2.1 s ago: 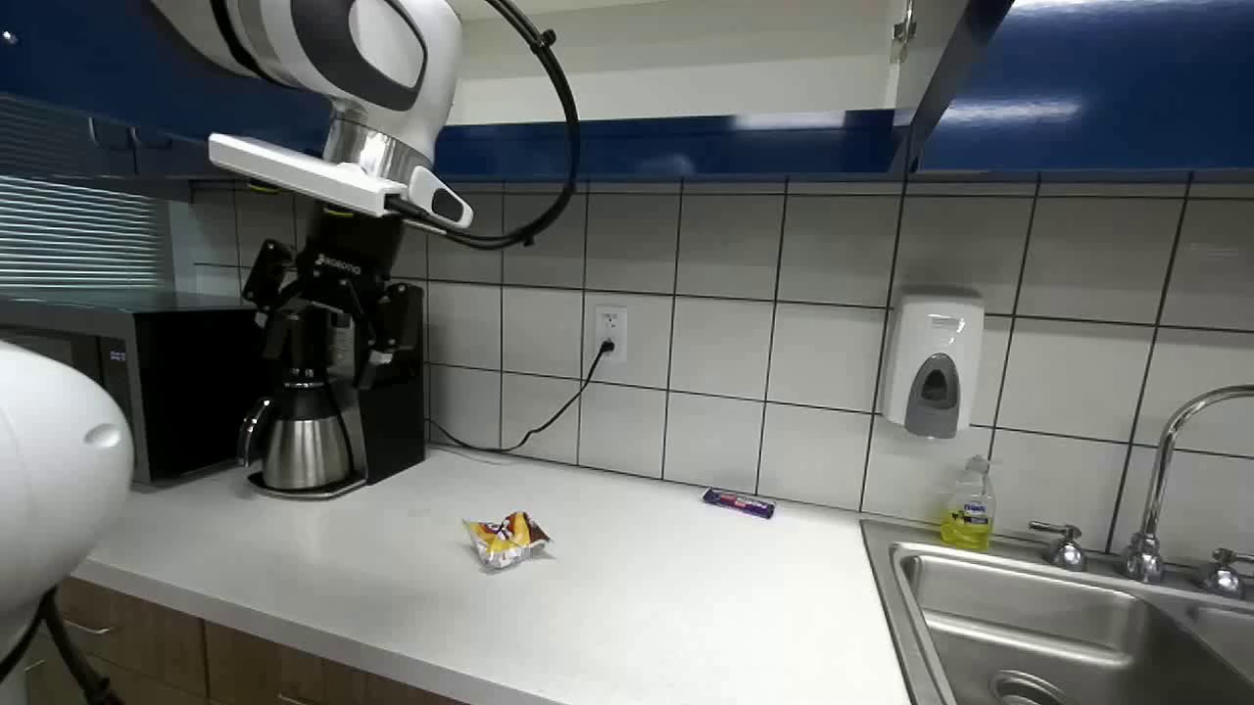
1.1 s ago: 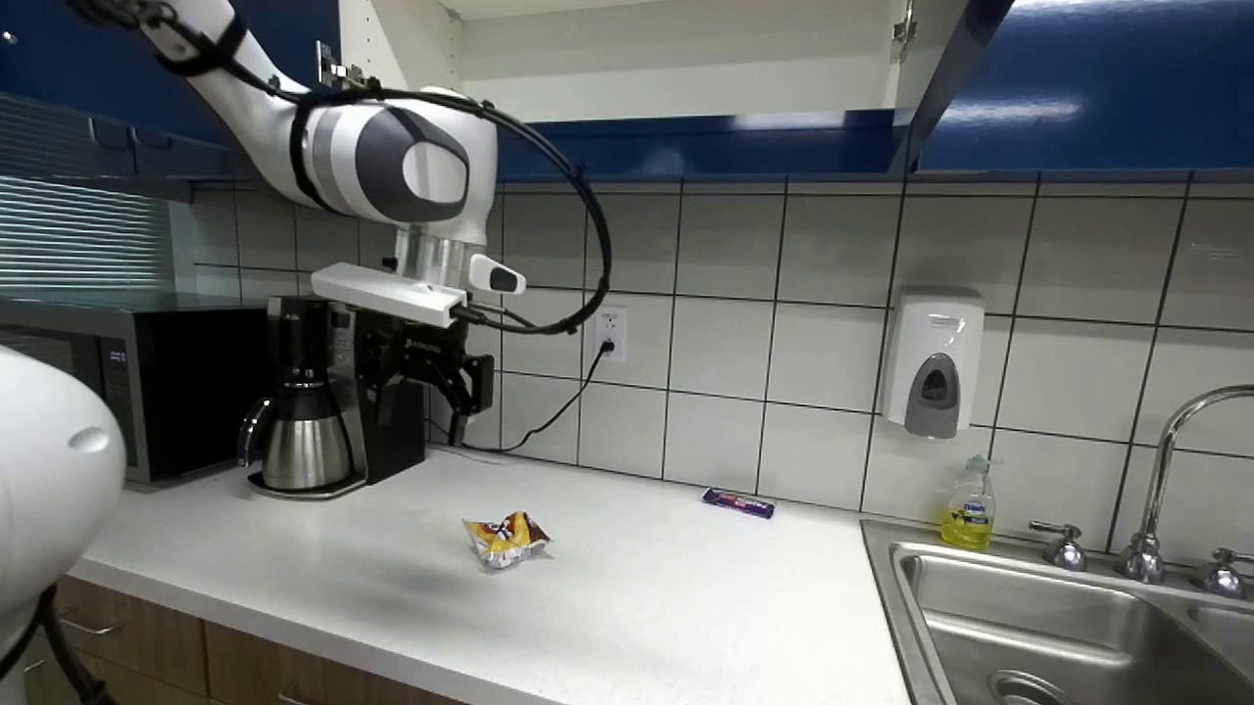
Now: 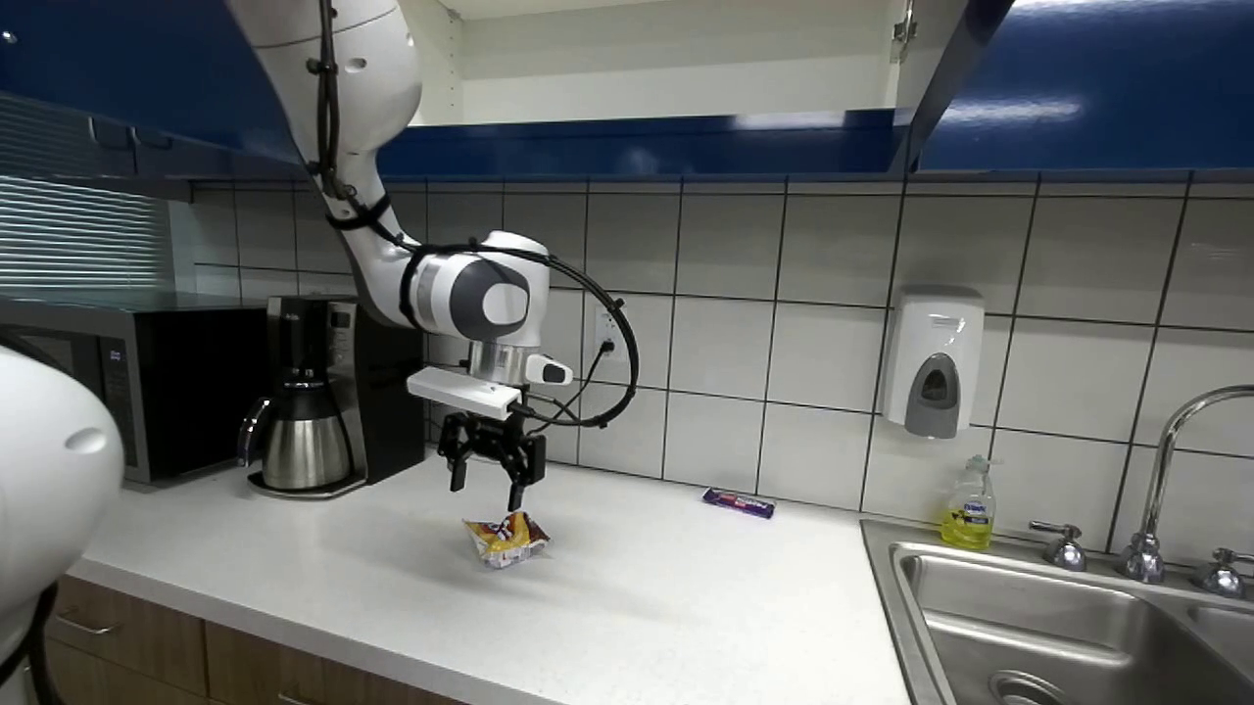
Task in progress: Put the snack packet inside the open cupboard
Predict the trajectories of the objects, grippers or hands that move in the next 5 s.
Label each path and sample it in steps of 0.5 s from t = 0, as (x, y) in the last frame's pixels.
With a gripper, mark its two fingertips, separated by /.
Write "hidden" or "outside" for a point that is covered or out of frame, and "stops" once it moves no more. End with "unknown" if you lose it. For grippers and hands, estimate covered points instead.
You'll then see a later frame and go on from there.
yellow and silver snack packet: (505, 541) (505, 541) (505, 541) (505, 541) (505, 541) (502, 541) (503, 538) (505, 528) (503, 506) (484, 495) (448, 486)
gripper: (513, 508)/(458, 492) (522, 523)/(472, 506) (525, 534)/(477, 517) (531, 532)/(485, 515) (523, 533)/(491, 522) (510, 530)/(505, 528) (508, 528)/(508, 528) (510, 517)/(510, 517) (512, 490)/(512, 489) (492, 479)/(492, 479) (457, 473)/(457, 473)

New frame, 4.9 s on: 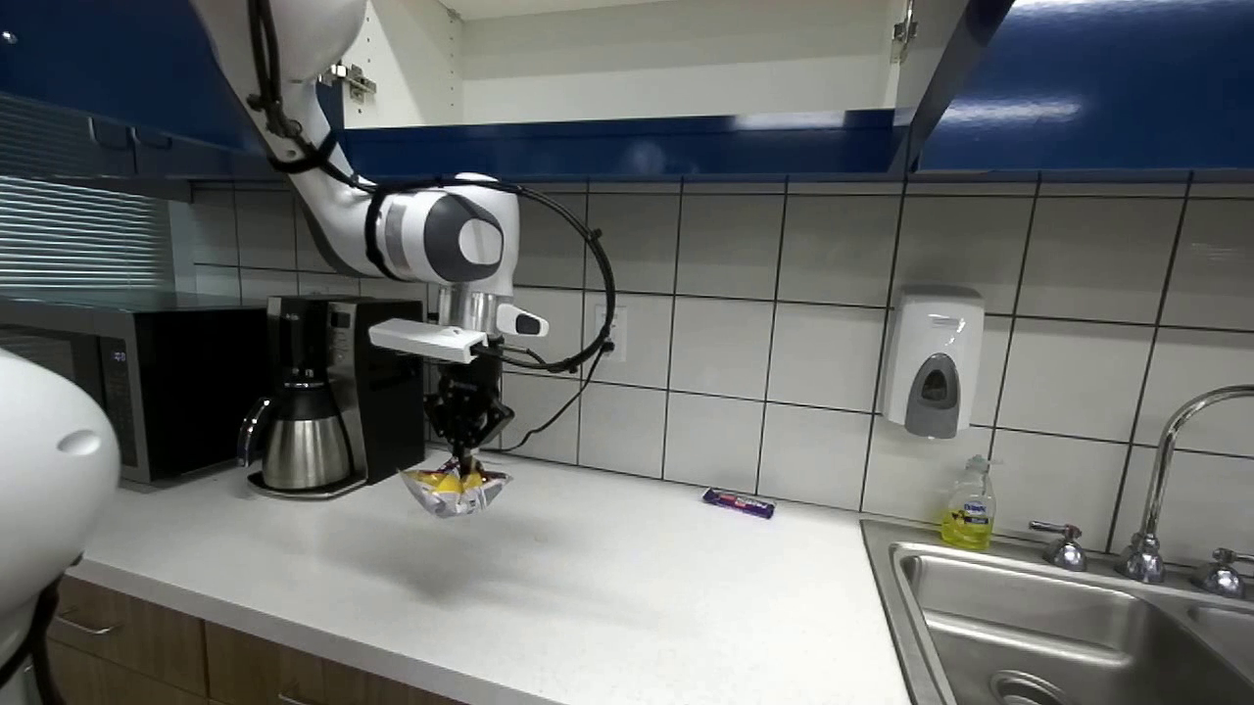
yellow and silver snack packet: (455, 488) (410, 431) (379, 331) (375, 228) (387, 147) (402, 78) (437, 60) (475, 71) (500, 82) (522, 91) (537, 110)
gripper: (463, 473)/(463, 473) (420, 431)/(419, 431) (388, 312)/(388, 312) (384, 213)/(383, 213) (395, 129)/(394, 128) (409, 59)/(408, 59) (443, 40)/(443, 40) (483, 57)/(483, 57) (504, 68)/(504, 68) (529, 77)/(528, 77) (543, 101)/(542, 101)

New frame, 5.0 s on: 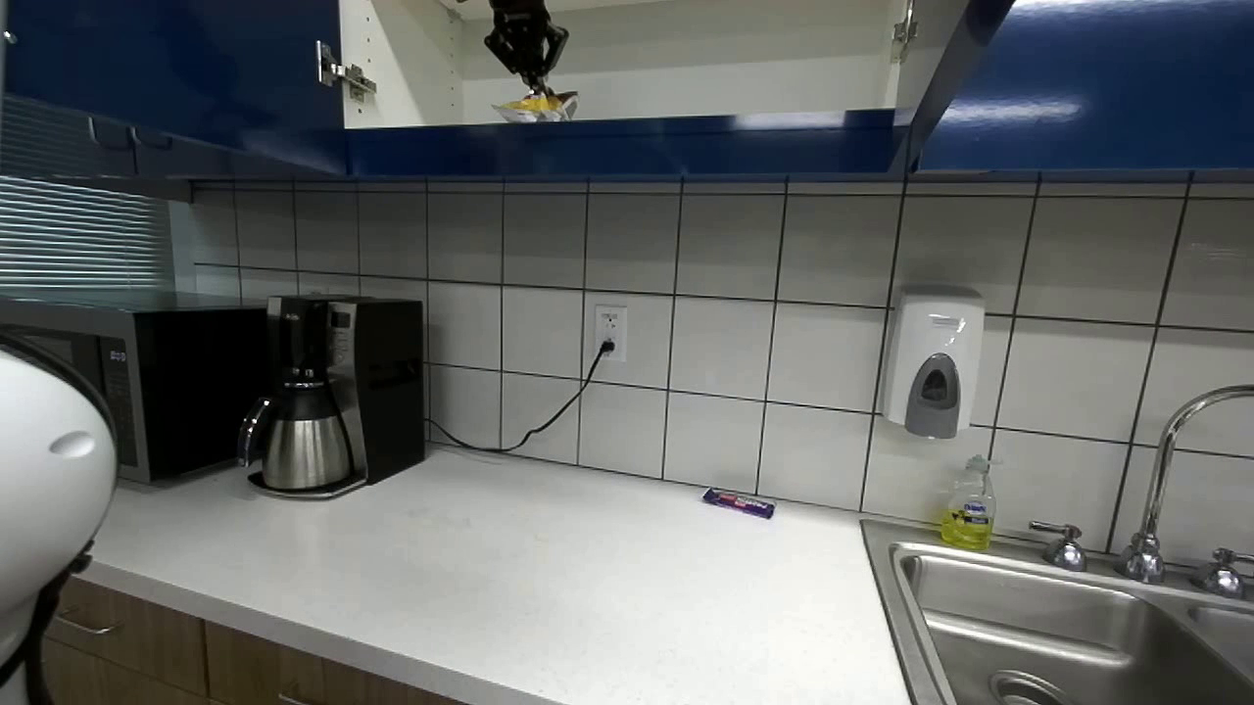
gripper: (543, 101)/(542, 101) (554, 103)/(536, 104) (566, 81)/(521, 82) (563, 54)/(513, 55) (536, 17)/(482, 18) (489, 4)/(428, 3) (459, 73)/(396, 69) (445, 154)/(379, 148) (442, 238)/(369, 227) (450, 310)/(375, 298) (450, 349)/(375, 335)

